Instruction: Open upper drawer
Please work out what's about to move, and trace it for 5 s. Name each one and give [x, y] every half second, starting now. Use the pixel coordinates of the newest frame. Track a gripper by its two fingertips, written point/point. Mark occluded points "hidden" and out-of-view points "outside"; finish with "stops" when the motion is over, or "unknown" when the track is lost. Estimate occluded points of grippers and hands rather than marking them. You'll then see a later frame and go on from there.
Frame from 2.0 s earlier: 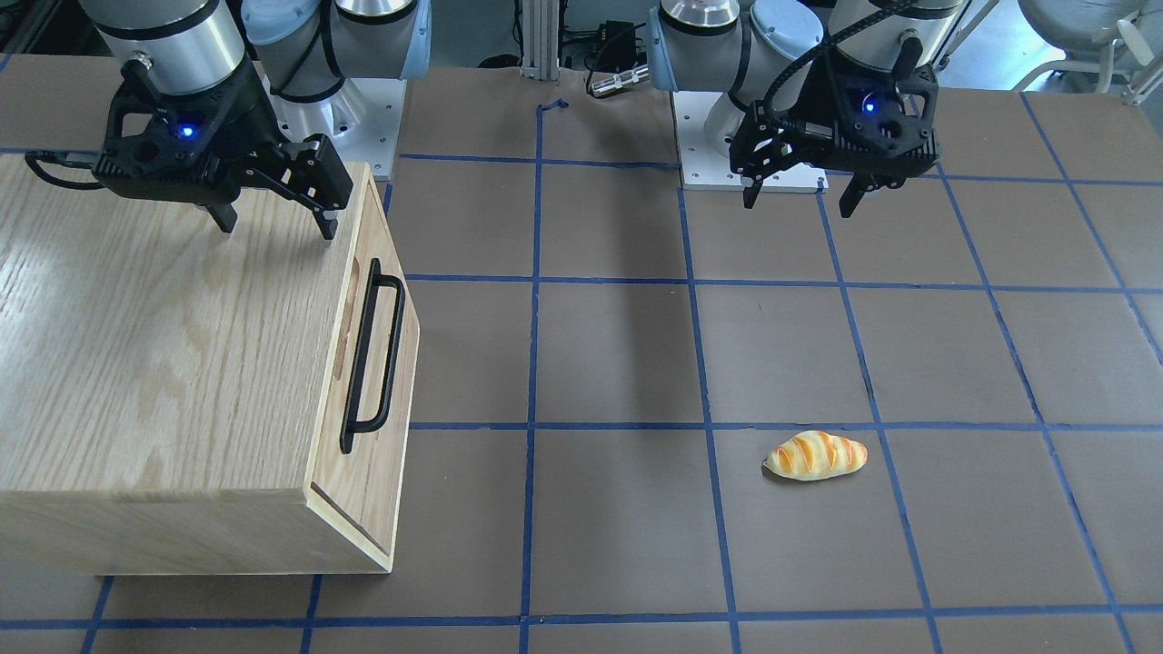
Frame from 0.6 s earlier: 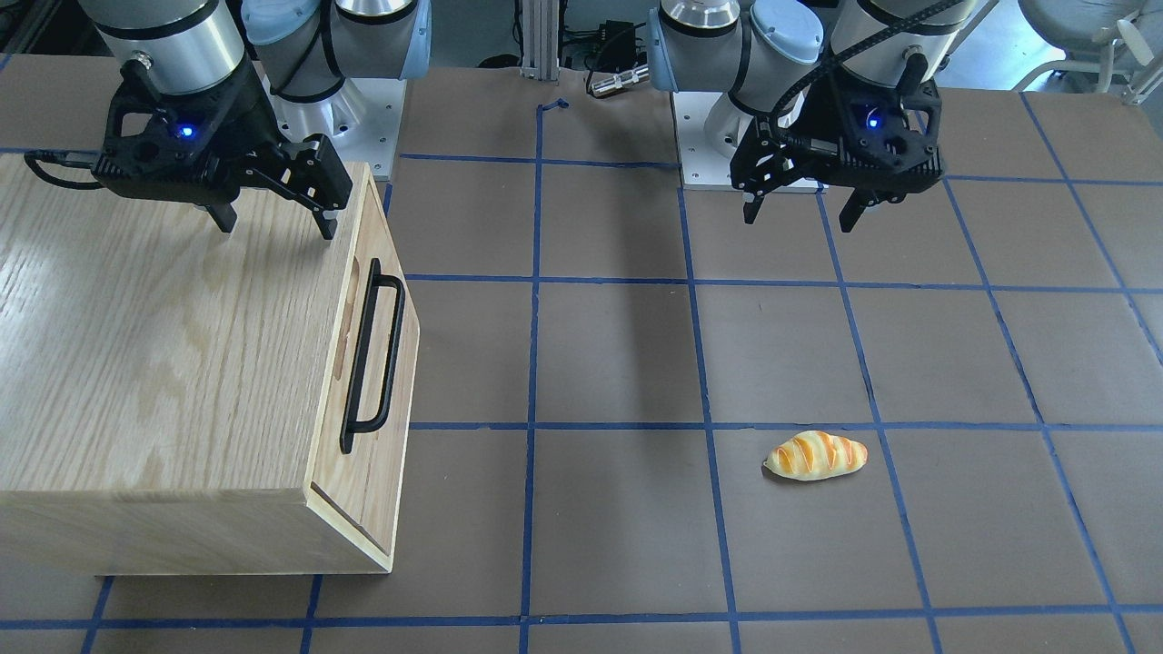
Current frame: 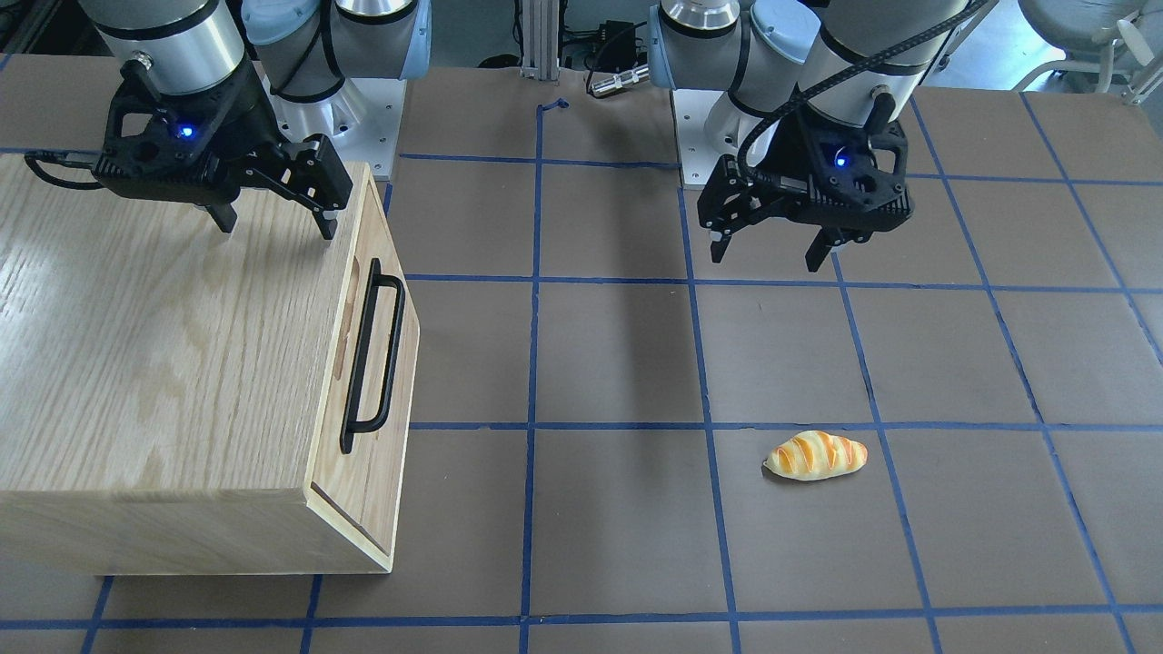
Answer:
robot's left gripper: [802, 266]/[716, 258] [709, 295]/[625, 285] [608, 324]/[525, 314] [549, 330]/[467, 325] [510, 335]/[426, 333] [483, 342]/[399, 342] [472, 347]/[389, 346] [468, 347]/[385, 347] [461, 346]/[378, 344] [465, 353]/[382, 350] [481, 363]/[397, 357]

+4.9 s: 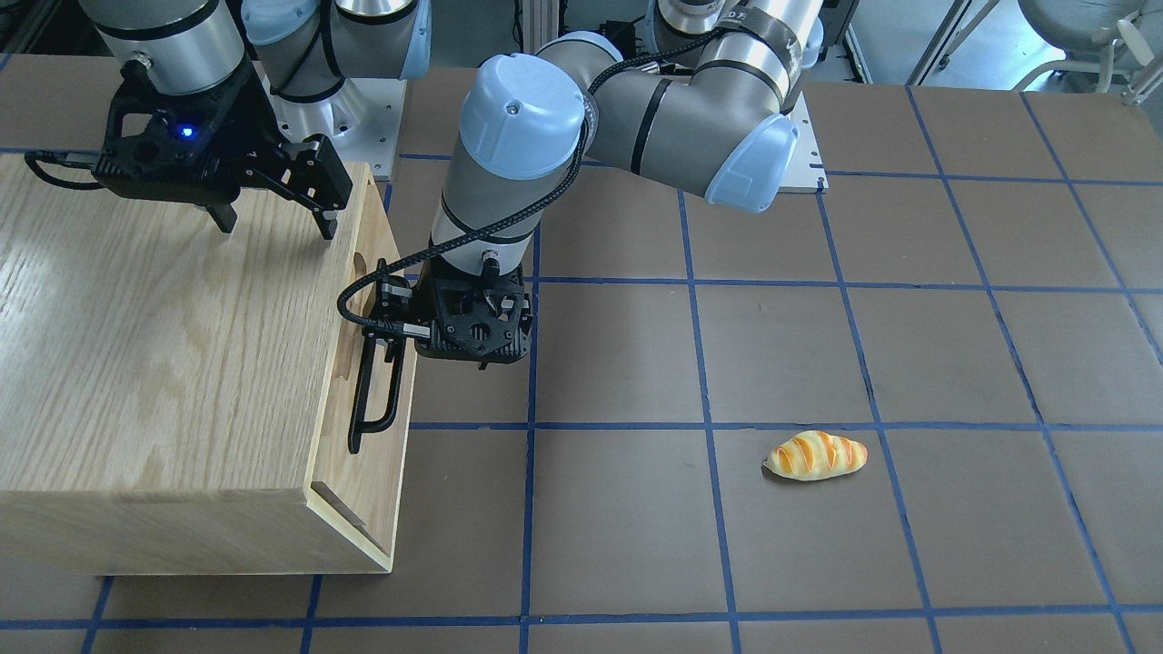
wooden upper drawer with black handle: [265, 358] [287, 358] [310, 358] [343, 358] [372, 358] [394, 358] [415, 358] stops
robot's left gripper: [479, 362]/[395, 356] [496, 367]/[411, 361] [524, 377]/[439, 371] [560, 389]/[475, 385] [593, 396]/[508, 393] [616, 398]/[532, 395] [634, 398]/[549, 395] [646, 389]/[560, 385] [681, 340]/[589, 335] [819, 287]/[724, 287] [873, 256]/[781, 259]

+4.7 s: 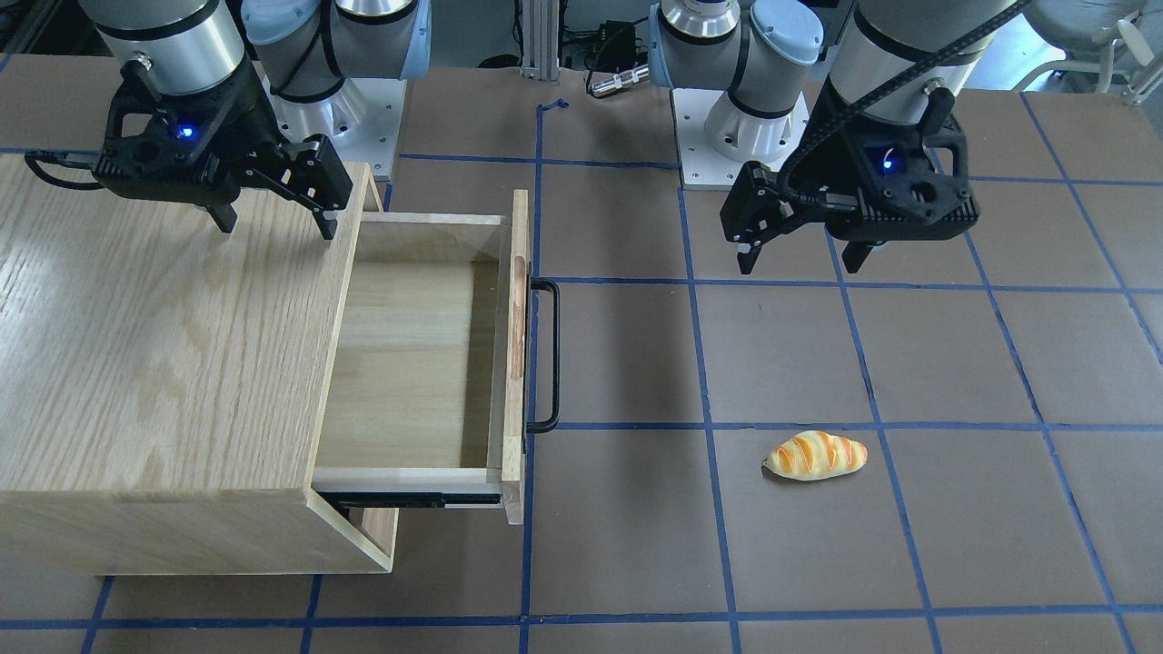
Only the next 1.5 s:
robot's left gripper: [843, 267]/[747, 269] [882, 252]/[789, 252] [883, 246]/[790, 243] [880, 229]/[789, 226]

